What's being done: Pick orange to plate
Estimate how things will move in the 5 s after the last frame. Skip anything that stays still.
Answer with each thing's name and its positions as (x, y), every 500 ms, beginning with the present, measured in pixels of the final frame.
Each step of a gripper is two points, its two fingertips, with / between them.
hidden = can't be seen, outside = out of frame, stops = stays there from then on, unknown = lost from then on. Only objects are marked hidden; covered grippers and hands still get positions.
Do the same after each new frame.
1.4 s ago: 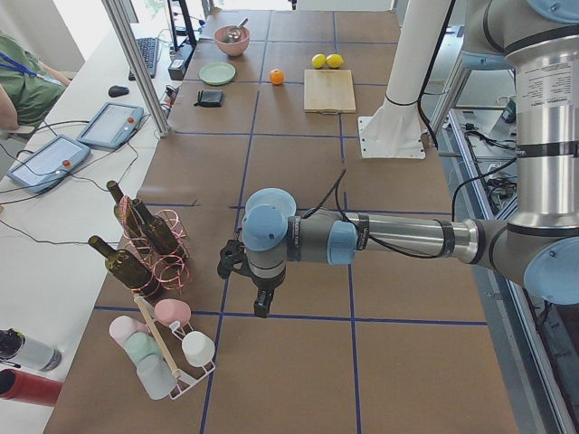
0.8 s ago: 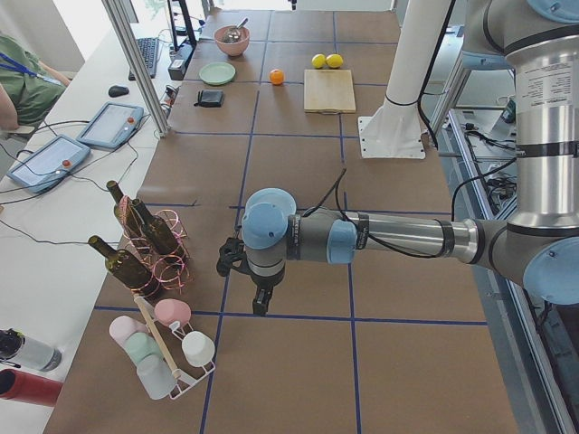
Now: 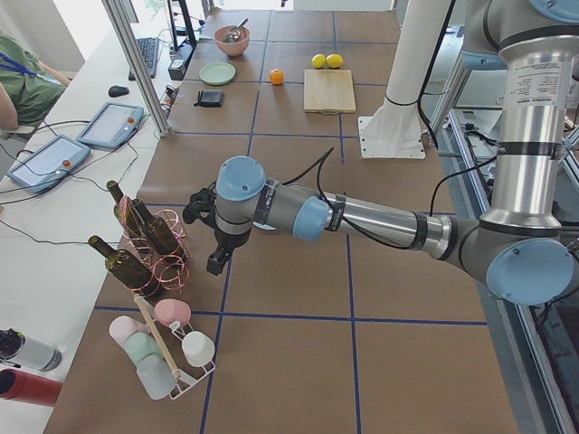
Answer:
light blue plate: (271, 209) (271, 209) (271, 209) (271, 209) (270, 209) (269, 208) (268, 200) (264, 170) (261, 140) (270, 130) (271, 132)
robot's left gripper: (219, 271)/(238, 244) (208, 243)/(230, 220) (246, 240)/(259, 216) (267, 237)/(269, 217) (269, 234)/(269, 219) (268, 233)/(268, 221) (268, 225)/(268, 224) (261, 194)/(261, 194) (263, 155)/(263, 155) (273, 145)/(273, 145) (275, 149)/(274, 146)

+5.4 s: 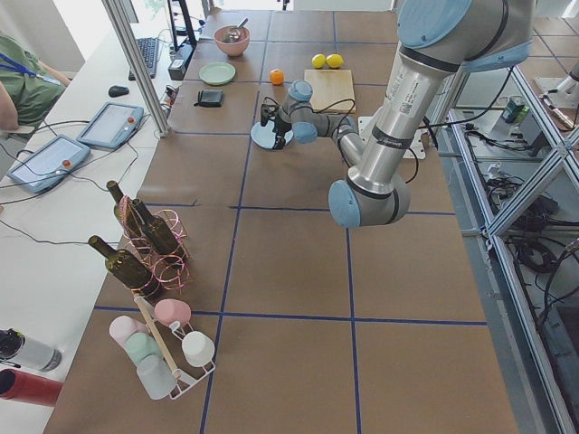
robot's left gripper: (274, 148)/(274, 135) (252, 155)/(260, 138) (228, 211)/(243, 191) (251, 288)/(263, 259) (265, 322)/(274, 290) stops
robot's right gripper: (285, 11)/(280, 3) (284, 10)/(278, 3) (282, 11)/(276, 3) (282, 11)/(277, 4) (280, 15)/(276, 8) (276, 42)/(273, 34) (274, 68)/(272, 59) (277, 77)/(274, 67) (279, 81)/(276, 71) (280, 84)/(277, 73) (275, 86)/(273, 78)

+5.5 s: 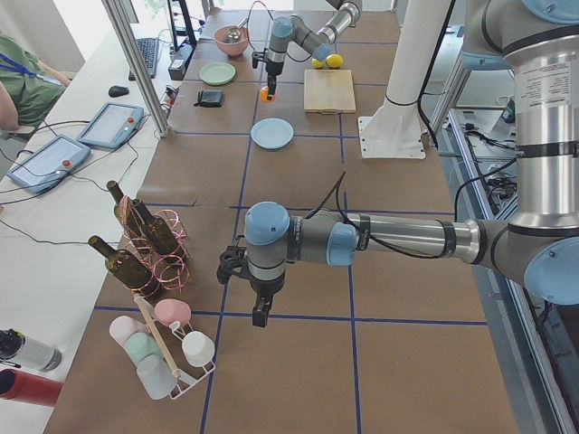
orange fruit: (267, 94) (266, 115) (271, 130) stops
robot's left gripper: (262, 322)/(272, 291) (262, 322)/(272, 290) (262, 321)/(272, 289) (262, 320)/(272, 289) (263, 321)/(273, 289) (270, 312)/(279, 280) (271, 310)/(280, 278) (272, 309)/(280, 277) (276, 312)/(284, 280) (283, 317)/(290, 284) (284, 317)/(291, 285)
robot's right gripper: (270, 101)/(269, 92) (265, 127)/(266, 116) (272, 137)/(273, 126) (270, 136)/(272, 122) (255, 101)/(255, 89) (249, 41)/(244, 31) (261, 7)/outside (288, 7)/outside (294, 7)/outside stops

